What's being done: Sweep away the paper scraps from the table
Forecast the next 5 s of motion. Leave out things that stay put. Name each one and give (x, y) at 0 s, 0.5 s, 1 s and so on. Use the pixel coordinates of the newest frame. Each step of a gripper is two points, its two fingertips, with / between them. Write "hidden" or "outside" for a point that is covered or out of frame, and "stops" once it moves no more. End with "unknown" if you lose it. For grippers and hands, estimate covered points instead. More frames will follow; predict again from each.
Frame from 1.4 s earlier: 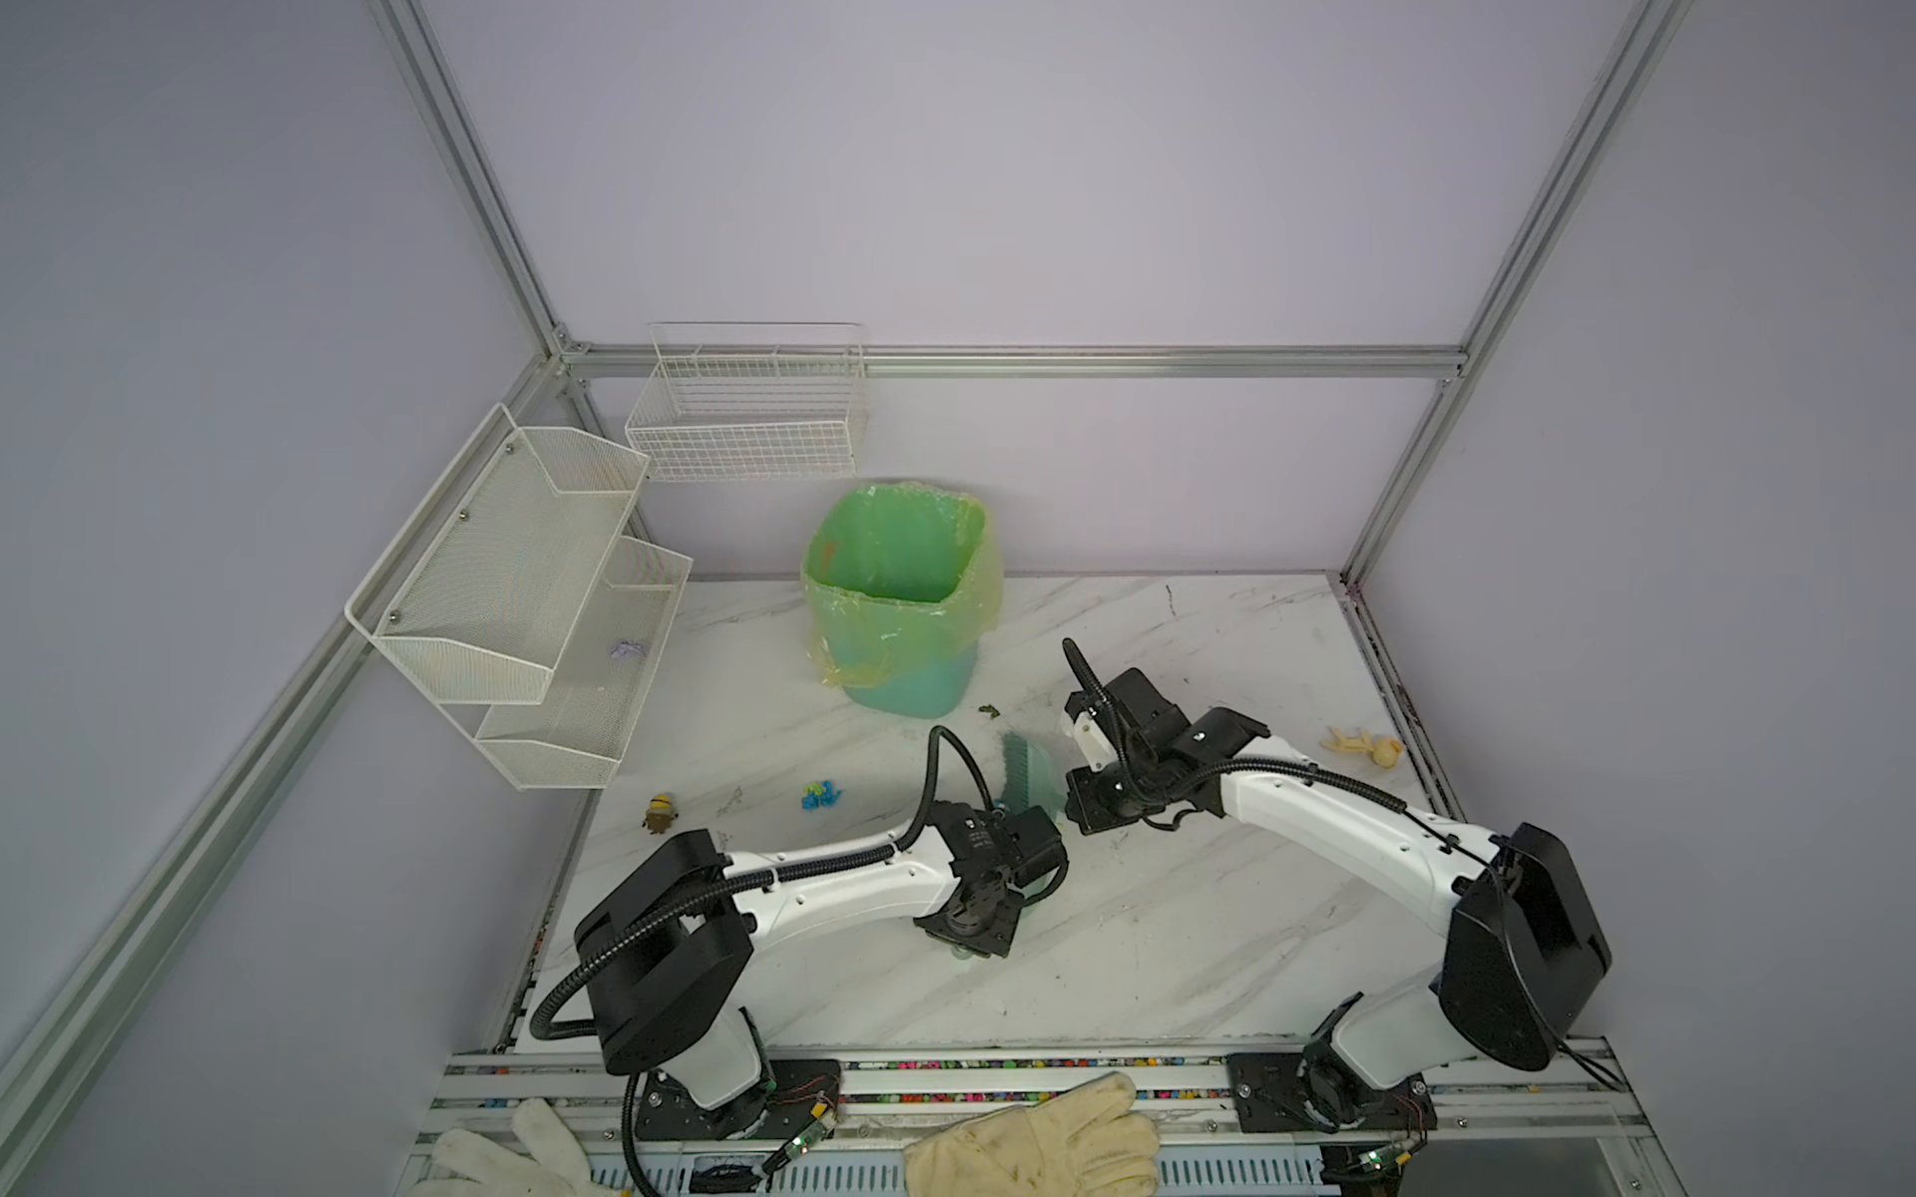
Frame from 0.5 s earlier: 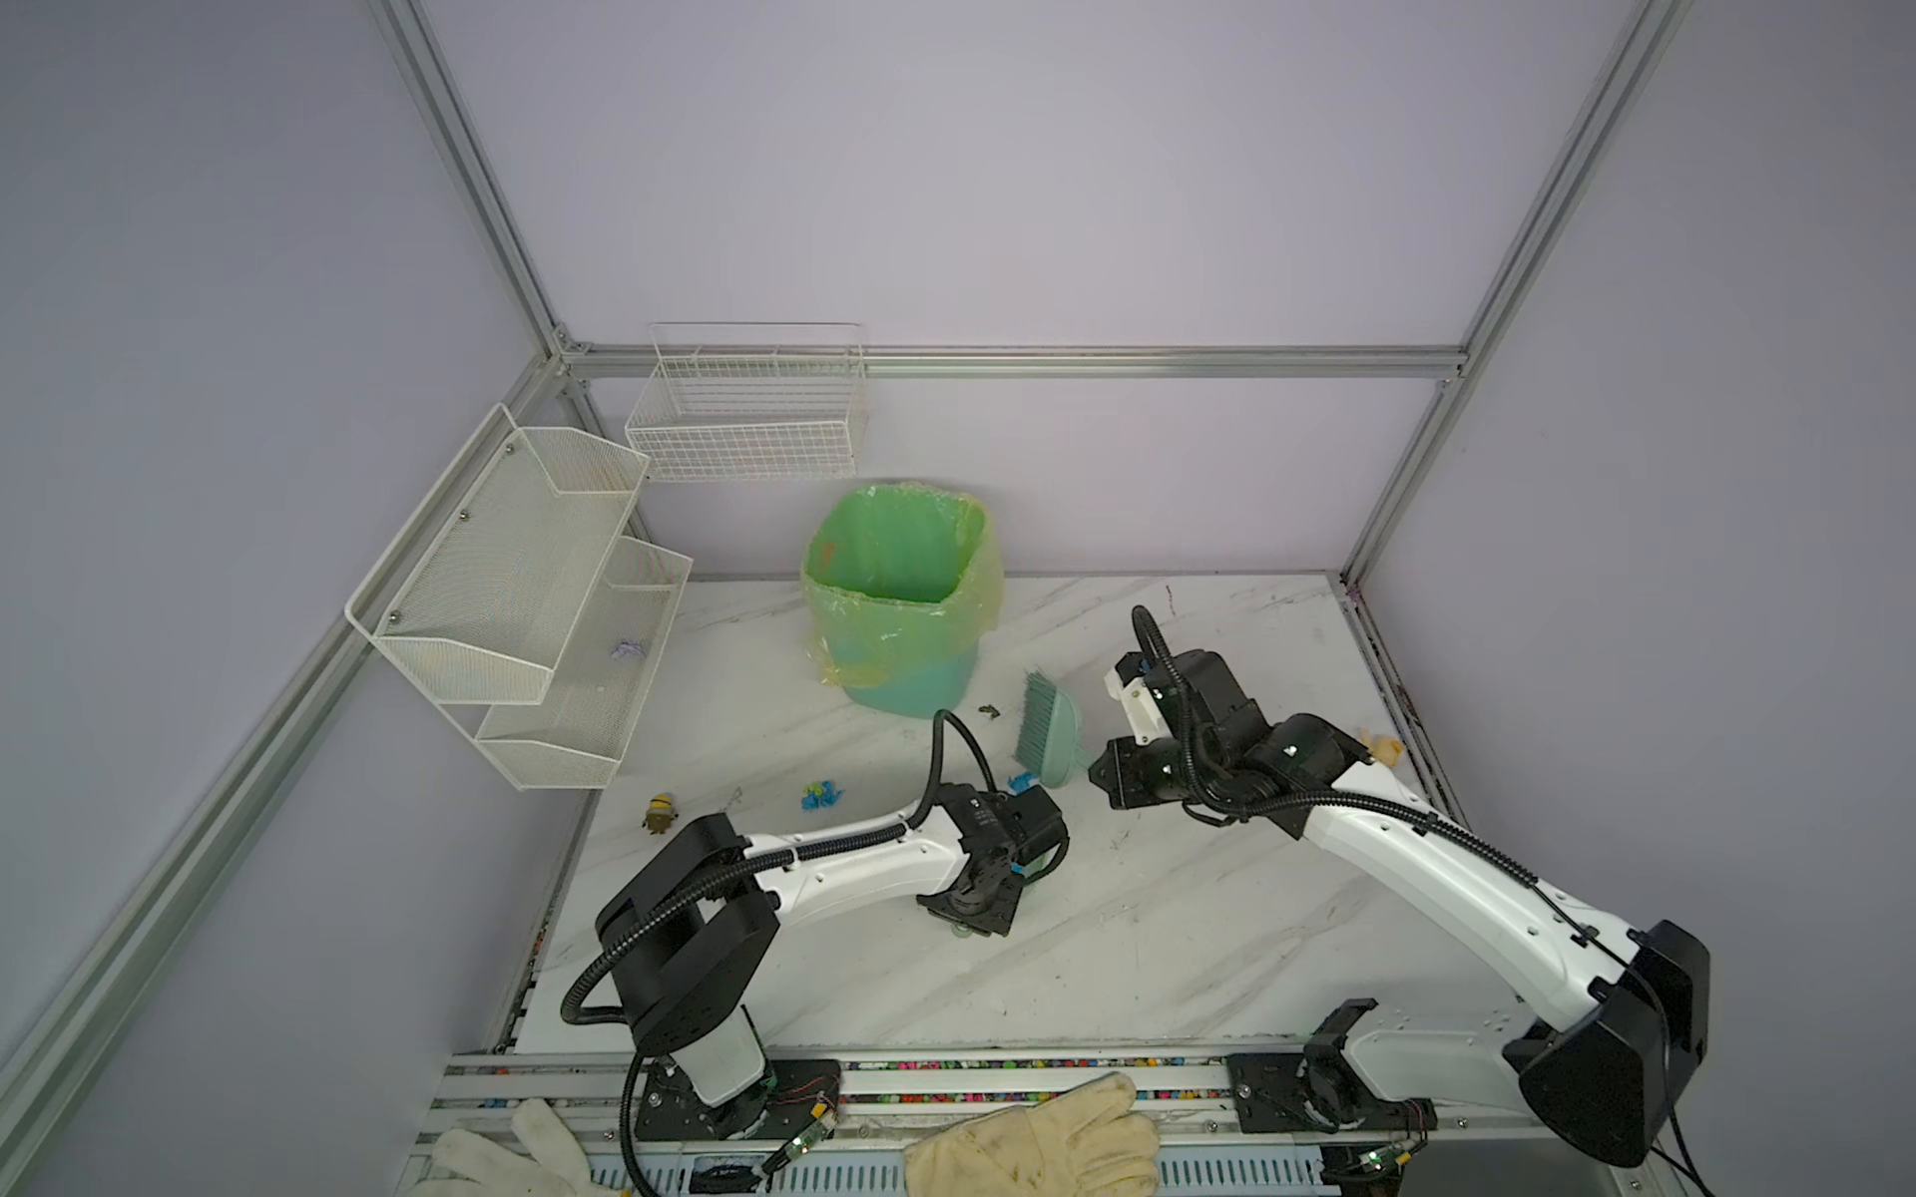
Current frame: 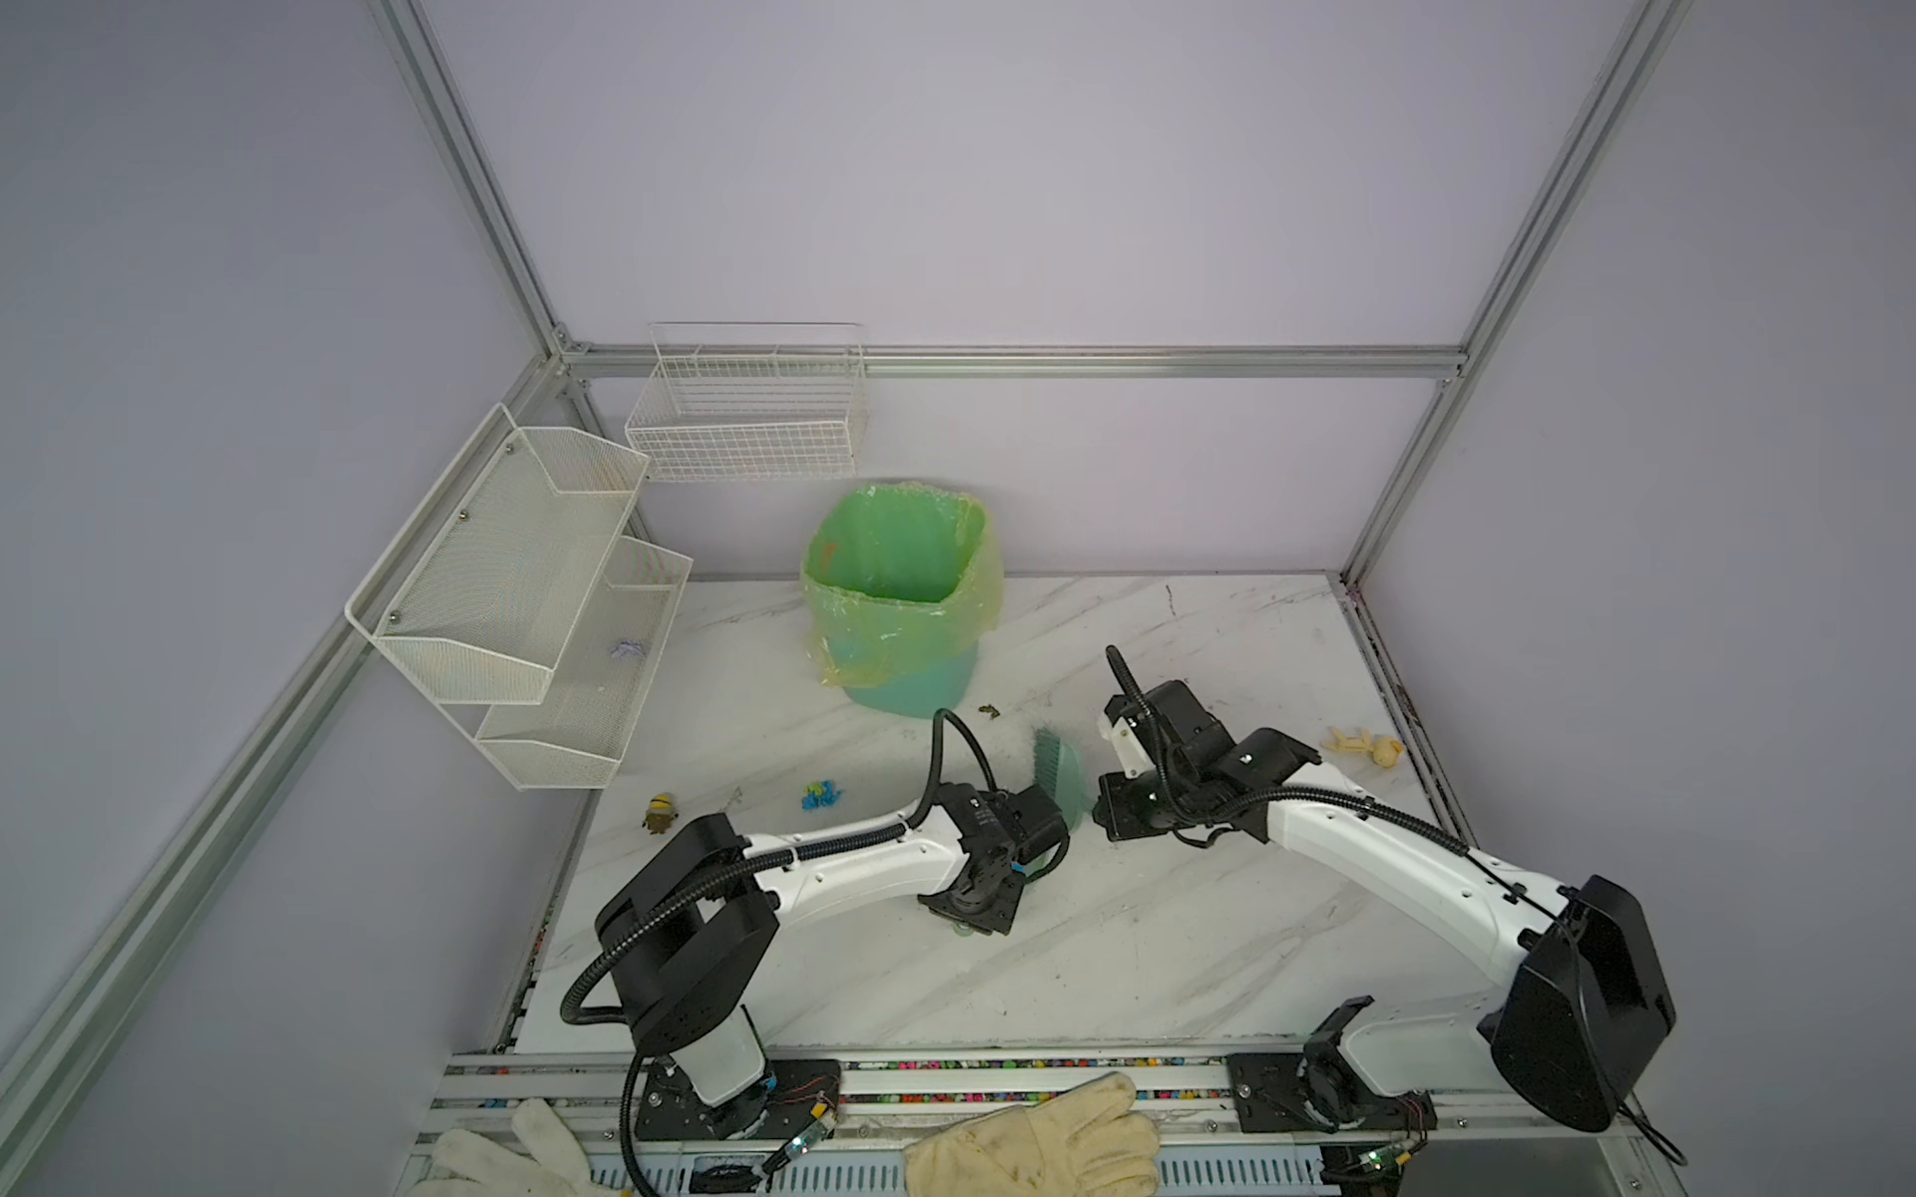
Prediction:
teal hand brush: (1066, 781) (1084, 779) (1102, 777) (1120, 775) (1080, 781) (1048, 783) (1057, 777) (1042, 790) (1057, 742) (1072, 694) (1087, 653)
robot's left gripper: (964, 907)/(981, 914) (966, 906)/(983, 913) (966, 906)/(983, 912) (970, 911)/(987, 918) (978, 919)/(995, 926) (984, 913)/(1001, 920) (981, 910)/(998, 918) (980, 909)/(997, 917) (984, 902)/(1001, 910) (995, 885)/(1012, 891) (994, 879)/(1011, 885)
robot's right gripper: (1094, 818)/(1101, 817) (1084, 827)/(1091, 826) (1123, 791)/(1130, 791) (1145, 811)/(1153, 810) (1129, 816)/(1136, 814) (1102, 825)/(1109, 822) (1086, 824)/(1093, 822) (1086, 846)/(1093, 844) (1100, 806)/(1107, 805) (1112, 714)/(1119, 715) (1110, 703)/(1117, 704)

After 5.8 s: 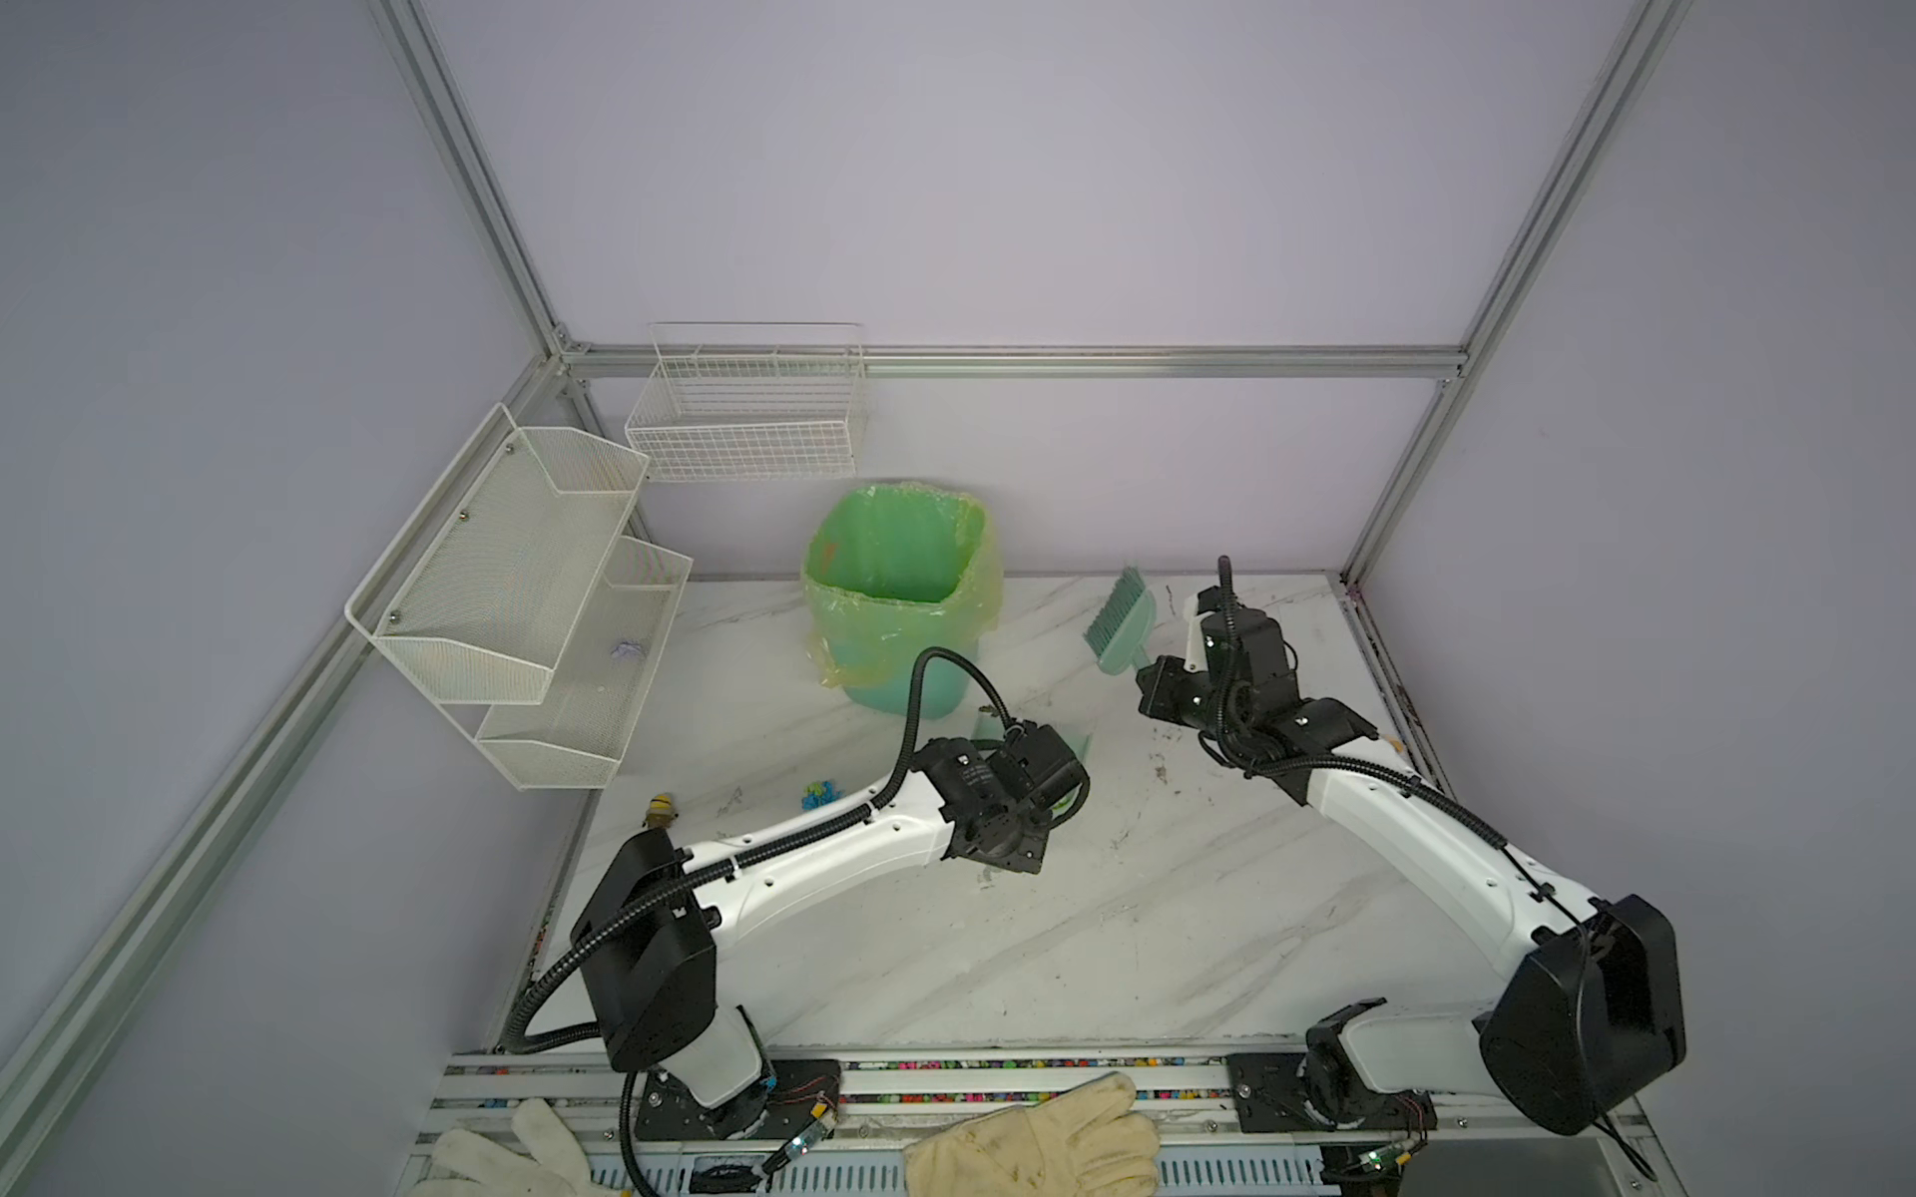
teal hand brush: (1126, 628) (1132, 640) (1132, 652) (1132, 661) stops
teal dustpan: (1030, 763) (1063, 706) (1048, 645) (1026, 588) (979, 549) (932, 510) (912, 498) (904, 497) (892, 476) (898, 491) (877, 542)
lime green paper scrap: (1063, 799) (1078, 739) (1058, 673) (1042, 619) hidden hidden hidden hidden hidden hidden hidden
robot's left gripper: (998, 837)/(1017, 842) (1026, 779)/(1045, 784) (1030, 730)/(1049, 733) (1003, 670)/(1022, 670) (957, 606)/(972, 599) (925, 580)/(931, 567) (923, 565)/(923, 552) (919, 557)/(914, 543) (914, 543)/(906, 531) (915, 553)/(908, 540) (889, 617)/(894, 605)
robot's right gripper: (1140, 675)/(1147, 677) (1147, 687)/(1153, 689) (1149, 705)/(1156, 707) stops

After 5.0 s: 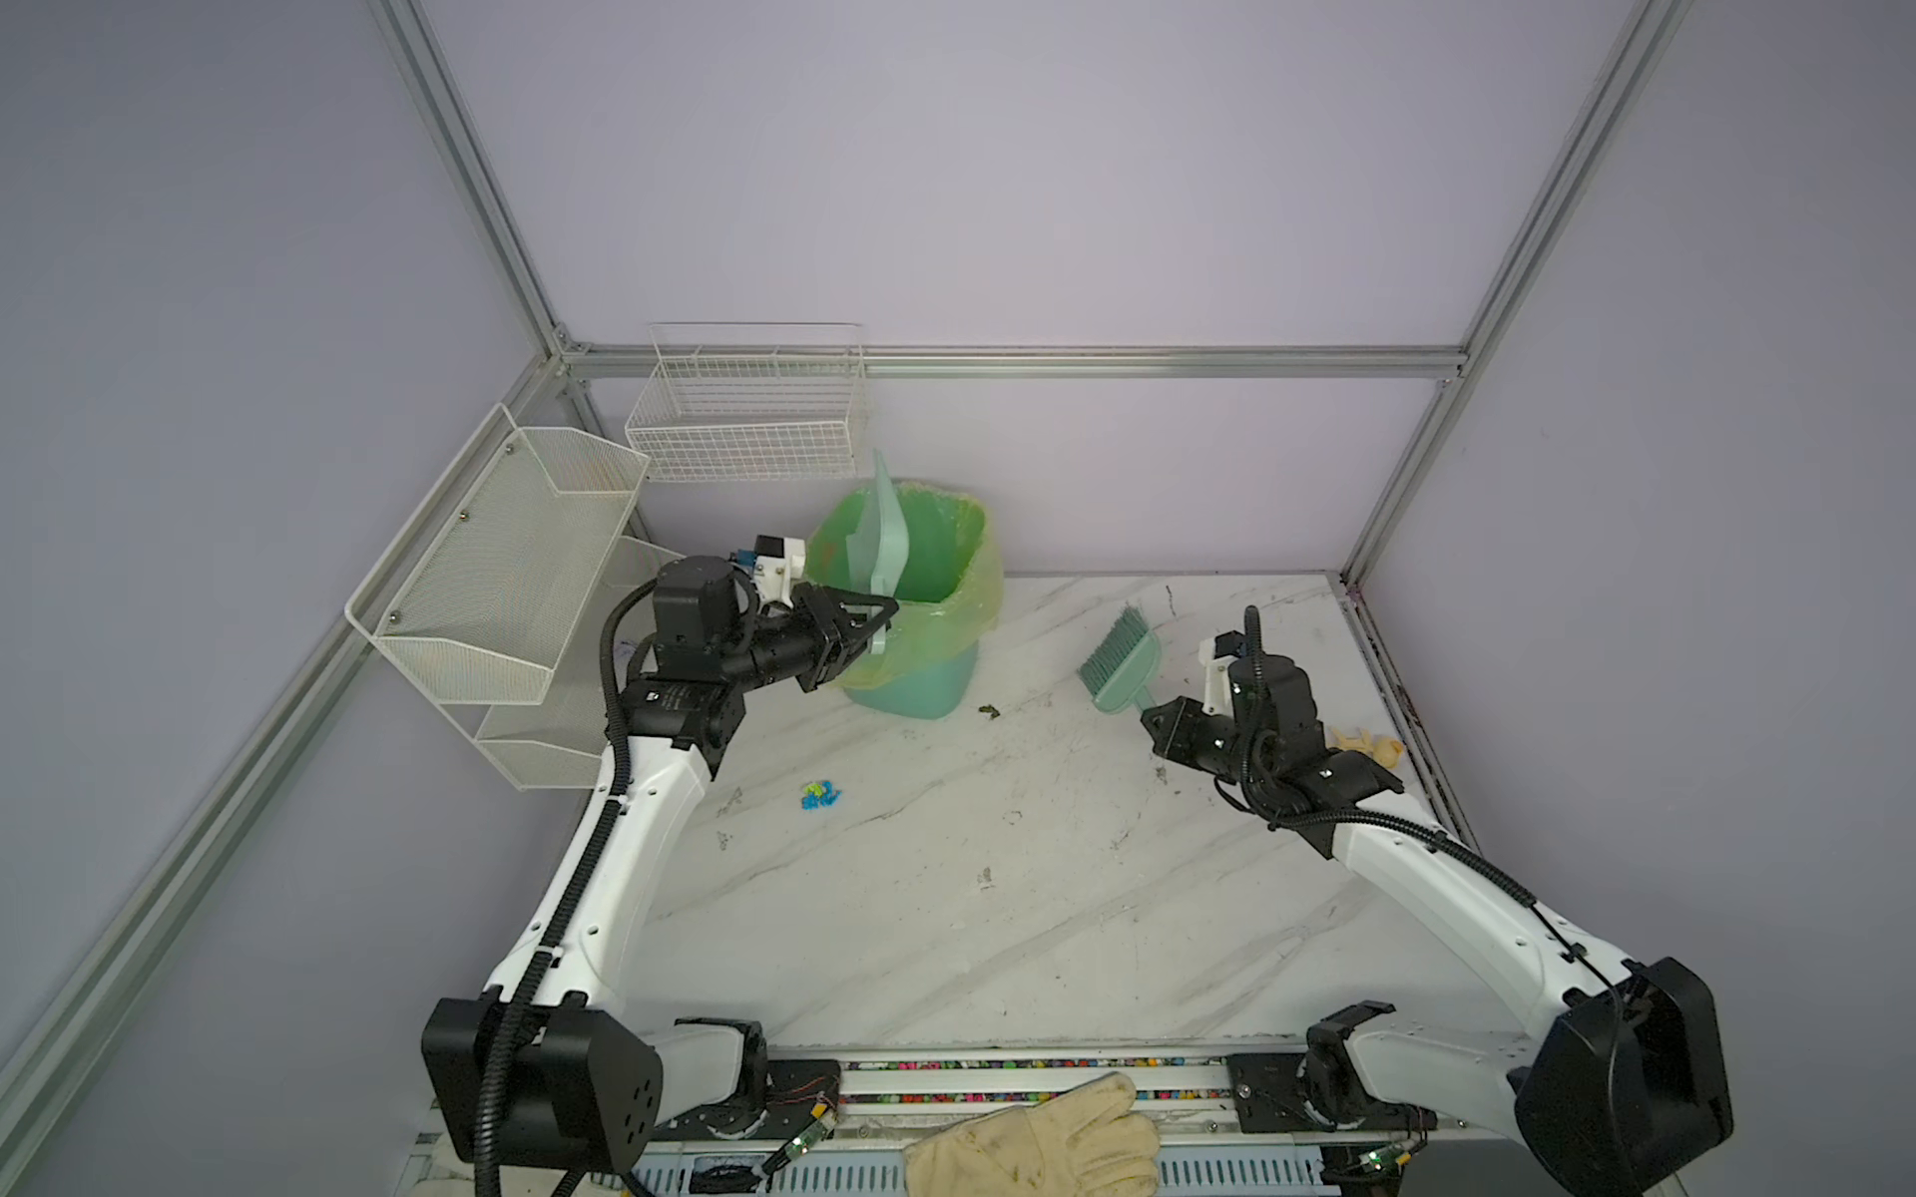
teal hand brush: (1126, 670) (1111, 660) (1088, 668) (1031, 713) (956, 767) (870, 773) (821, 797) (857, 813) (954, 820) (990, 789) (1029, 725)
teal dustpan: (877, 542) (825, 606) (788, 670) (765, 721) (744, 740) (735, 742) (736, 743) (769, 748) (842, 754) (892, 774) (908, 798)
blue and green paper scrap: (820, 793) (820, 793) (820, 793) (820, 793) (820, 793) (820, 793) hidden hidden hidden hidden (970, 799)
robot's left gripper: (889, 617)/(894, 605) (840, 688)/(853, 680) (803, 753)/(818, 744) (771, 805)/(788, 795) (752, 826)/(769, 816) (740, 828)/(757, 818) (739, 828)/(757, 817) (753, 829)/(770, 819) (831, 834)/(849, 828) (877, 853)/(895, 851) (889, 884)/(908, 883)
robot's right gripper: (1144, 716)/(1150, 719) (1132, 709)/(1138, 711) (1121, 712)/(1127, 714) (1058, 762)/(1064, 764) (993, 814)/(999, 815) (900, 797)/(906, 798) (843, 820)/(849, 821) (884, 830)/(890, 832) (996, 841)/(1001, 844) (1024, 818)/(1030, 822) (1062, 747)/(1069, 749)

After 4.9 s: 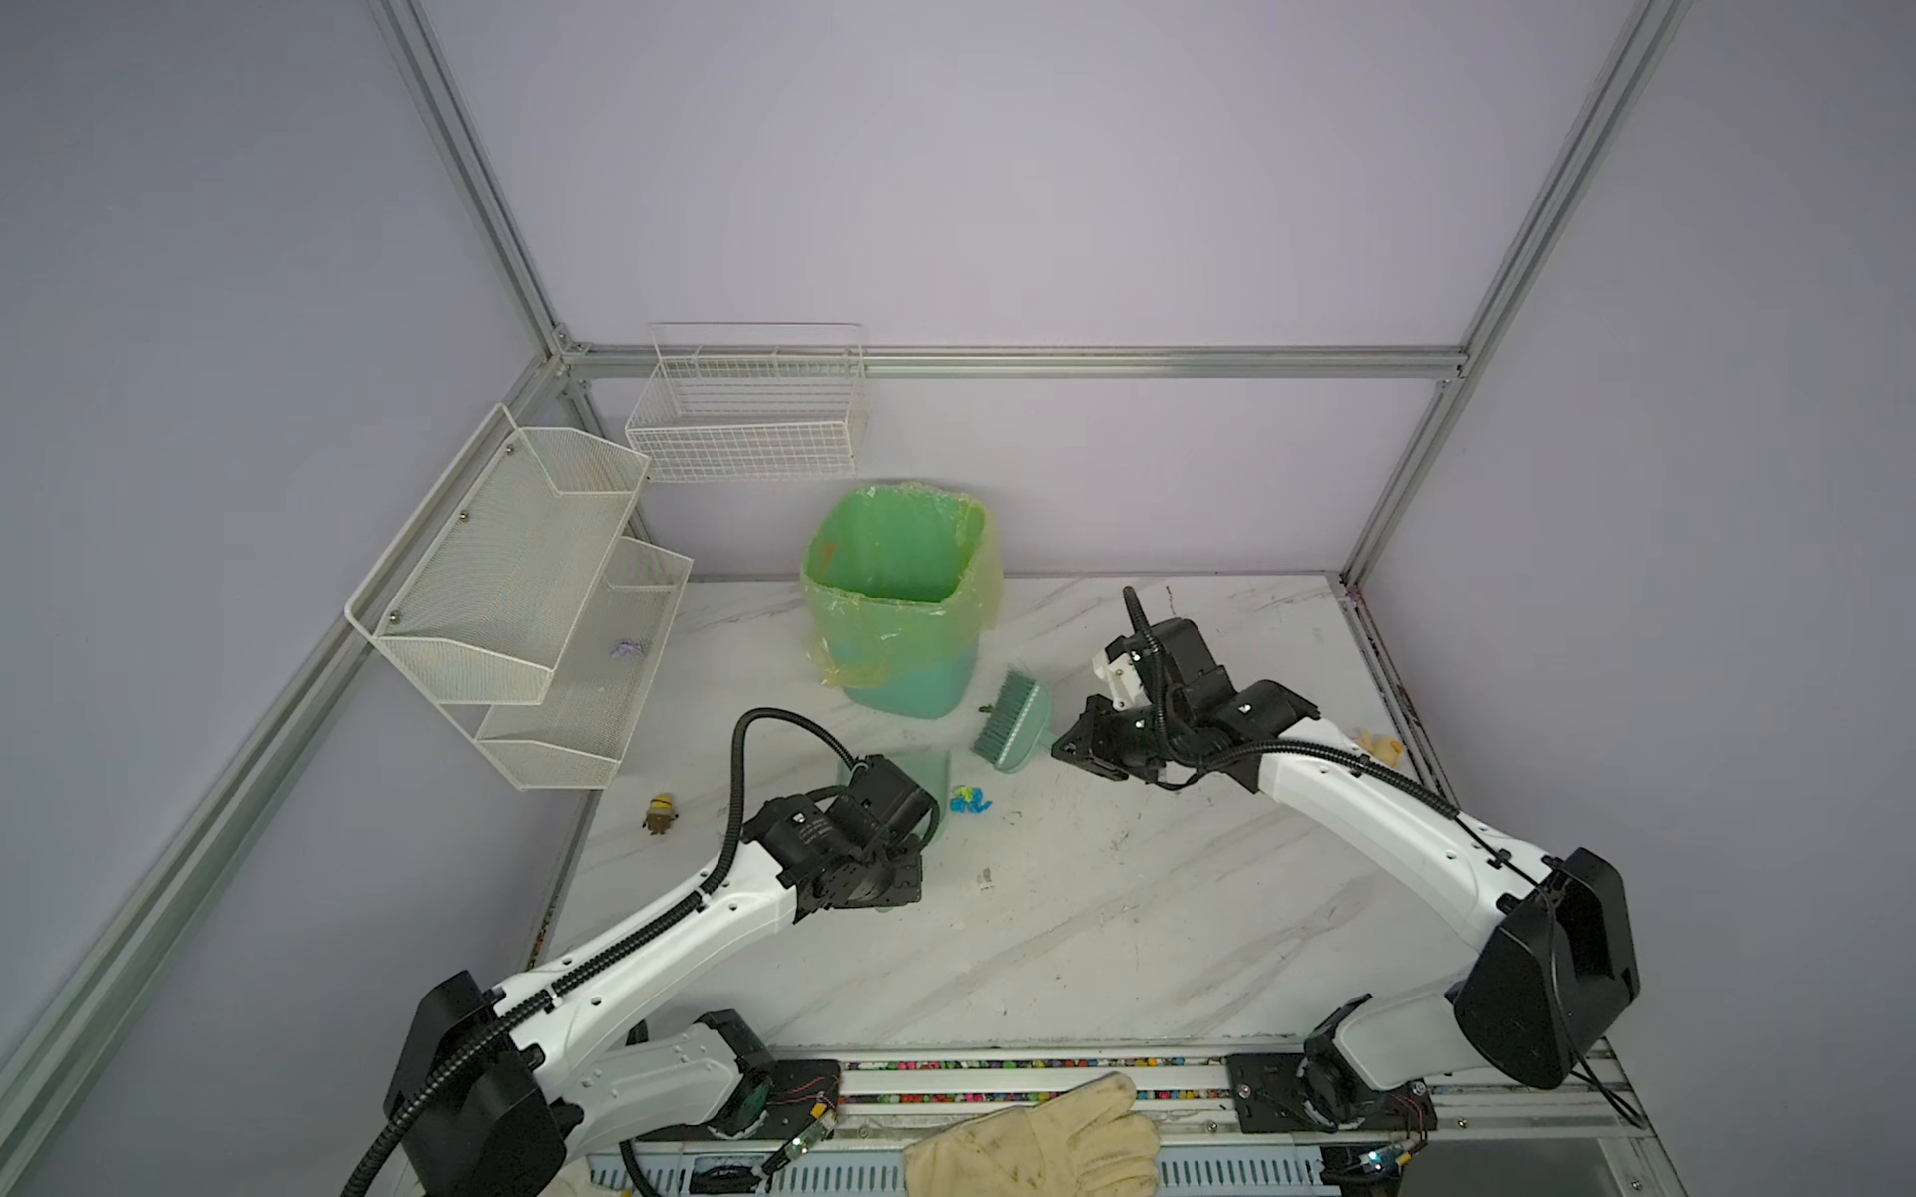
teal hand brush: (1021, 724) (1060, 730) (1057, 721) (1036, 718) (1003, 747) (970, 775) (976, 772) (1030, 736) (993, 777) (982, 807) (996, 801)
teal dustpan: (904, 793) (925, 820) (955, 853) (958, 859) (955, 854) (952, 850) stops
robot's left gripper: (883, 877)/(902, 876) (908, 905)/(927, 905) (934, 933)/(952, 934) (939, 941)/(957, 942) (939, 943)/(958, 944) (931, 933)/(950, 934) (927, 928)/(945, 929) stops
robot's right gripper: (1052, 753)/(1058, 755) (1079, 755)/(1087, 756) (1078, 748)/(1085, 749) (1057, 746)/(1064, 747) (1020, 745)/(1027, 745) (999, 803)/(1007, 804) (1013, 803)/(1020, 803) (1052, 765)/(1059, 766) (1025, 814)/(1031, 815) (1021, 839)/(1027, 840) (1030, 831)/(1036, 832)

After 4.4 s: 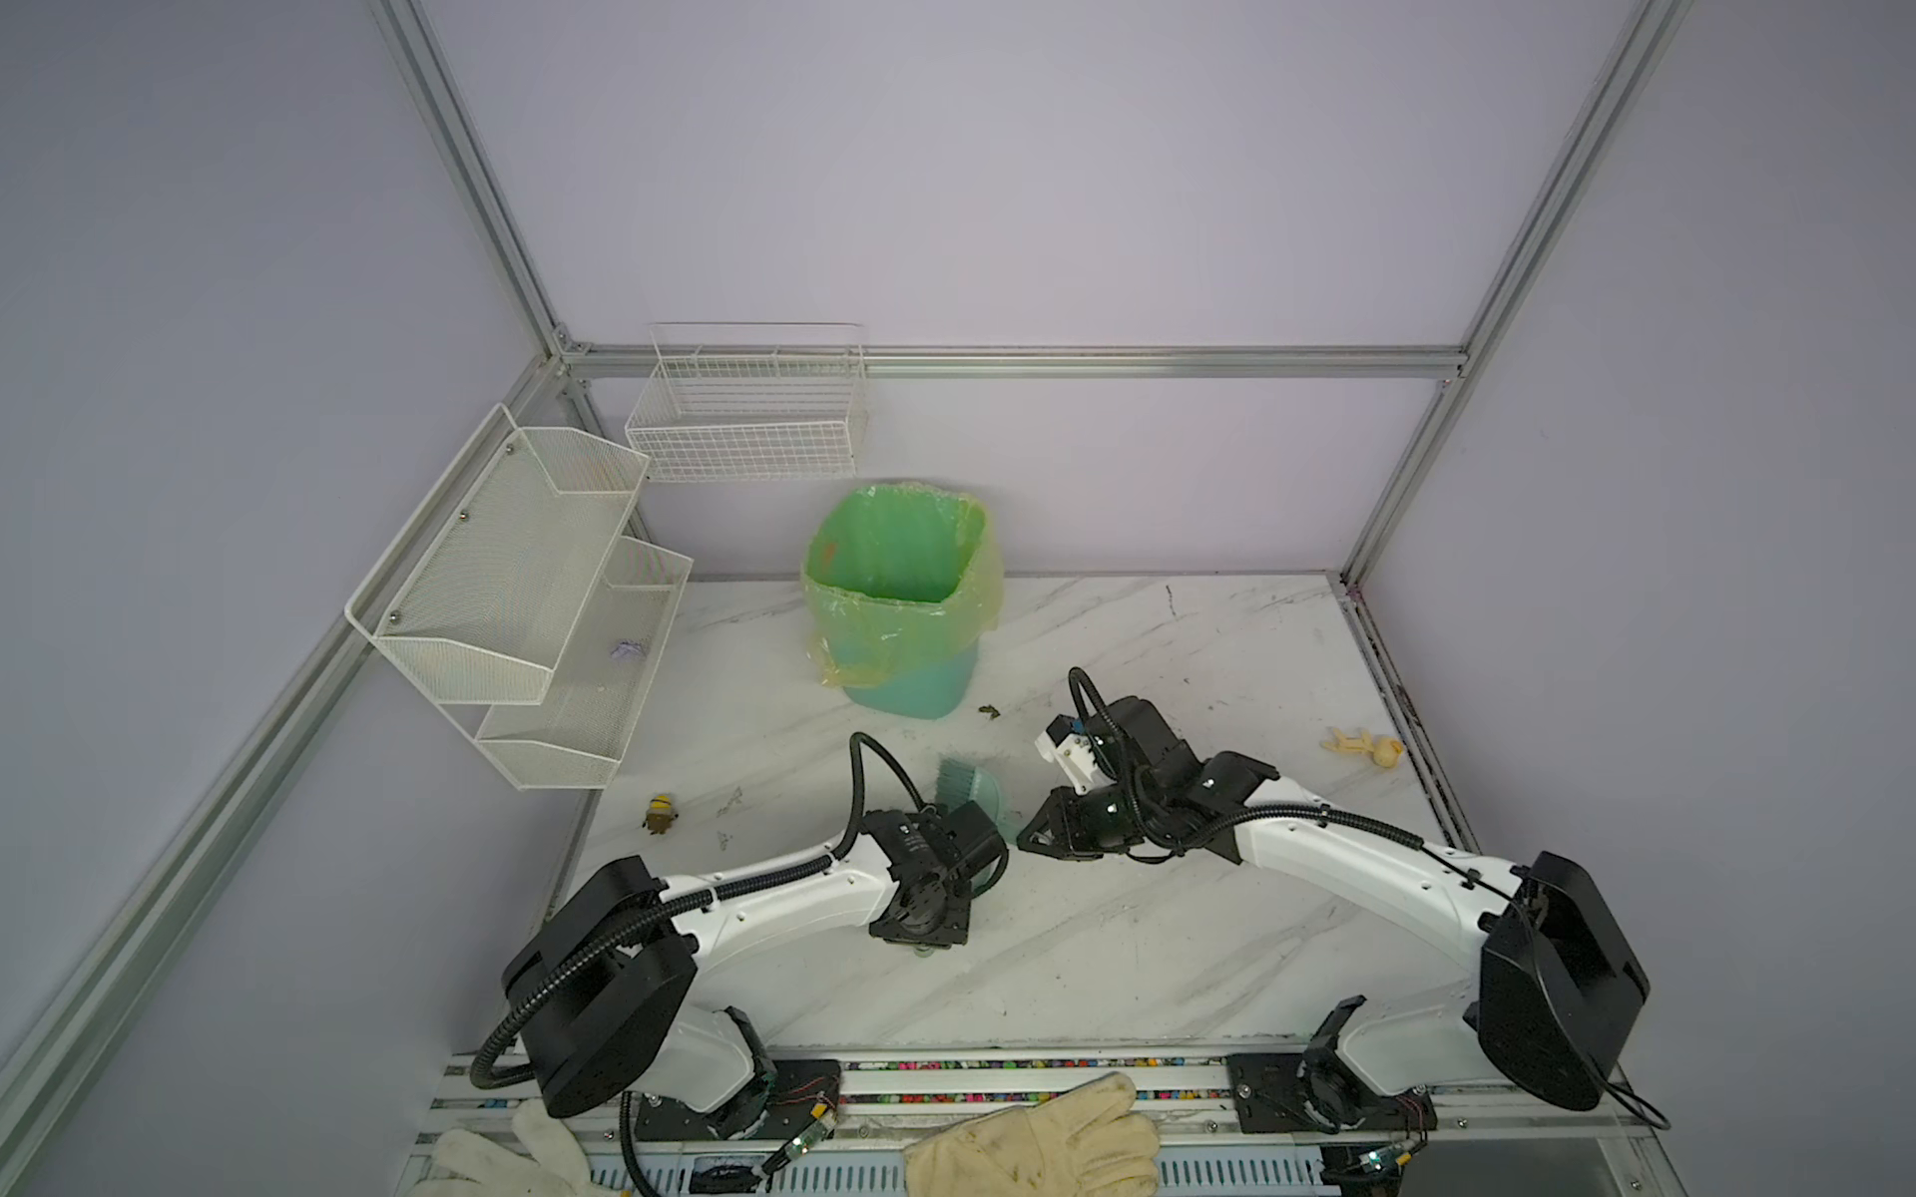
teal hand brush: (979, 808) (993, 802) (1007, 796) (1021, 790) (982, 787) (1015, 783) (1048, 778) (1077, 774) (1088, 766) stops
teal dustpan: (946, 844) (945, 842) (944, 840) (943, 838) (943, 838) (939, 833) (934, 827) (939, 813) (980, 762) (1027, 715) (1050, 665)
robot's left gripper: (920, 927)/(939, 928) (915, 926)/(933, 928) (913, 925)/(931, 926) (914, 920)/(932, 921) (914, 920)/(933, 921) (914, 920)/(932, 921) (912, 913)/(930, 914) (920, 893)/(939, 893) (963, 835)/(982, 836) (1001, 792)/(1020, 794) (1028, 741)/(1047, 744)
robot's right gripper: (1020, 843)/(1026, 843) (1027, 826)/(1033, 827) (1065, 842)/(1071, 842) (1062, 827)/(1068, 828) (1026, 830)/(1031, 832) (1074, 847)/(1080, 848) (1091, 820)/(1098, 821) (1106, 809)/(1113, 811) stops

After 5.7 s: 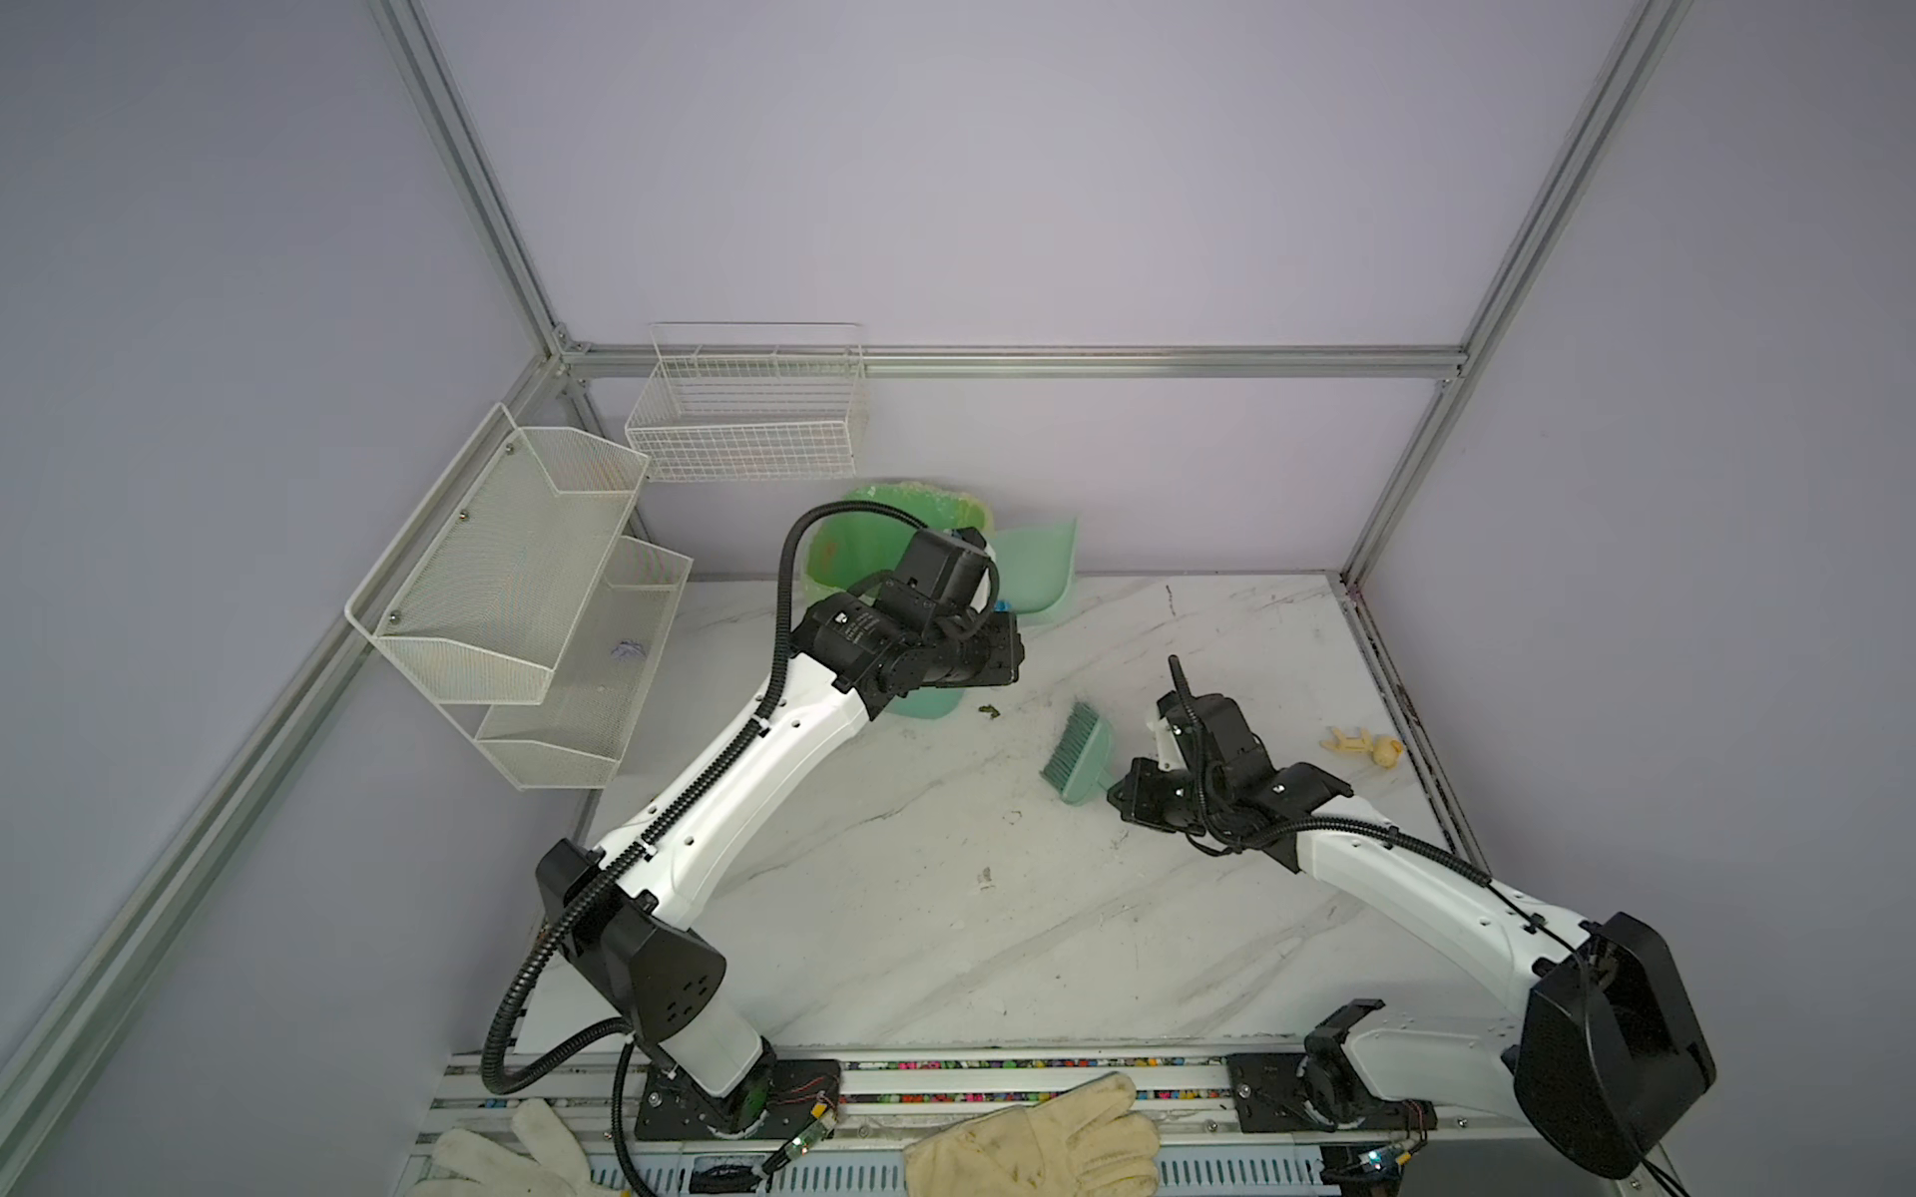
teal hand brush: (1084, 760) (1081, 760) (1075, 754) (1072, 754) (1071, 754) (1068, 754) (1065, 750) (1063, 746) (1087, 724) (1118, 698) (1149, 673)
teal dustpan: (1021, 578) (961, 527) (910, 521) (905, 521) (895, 502) (892, 497) (893, 498) (895, 507) (938, 541) (992, 582) (1046, 623)
blue and green paper scrap: (1003, 607) (949, 560) hidden hidden hidden hidden hidden hidden hidden hidden hidden
robot's left gripper: (1003, 654)/(1021, 653) (956, 599)/(971, 594) (919, 586)/(928, 575) (914, 584)/(915, 571) (911, 559)/(906, 545) (909, 559)/(903, 545) (910, 559)/(903, 545) (910, 574)/(906, 560) (947, 622)/(948, 609) (994, 644)/(1003, 635) (1028, 692)/(1044, 689)
robot's right gripper: (1110, 796)/(1117, 798) (1107, 794)/(1114, 796) (1102, 790)/(1108, 792) (1100, 789)/(1106, 791) (1099, 790)/(1106, 792) (1098, 789)/(1105, 790) (1094, 784)/(1100, 787) (1093, 781)/(1098, 784) (1101, 768)/(1107, 770) (1124, 742)/(1130, 745) (1164, 715)/(1169, 719)

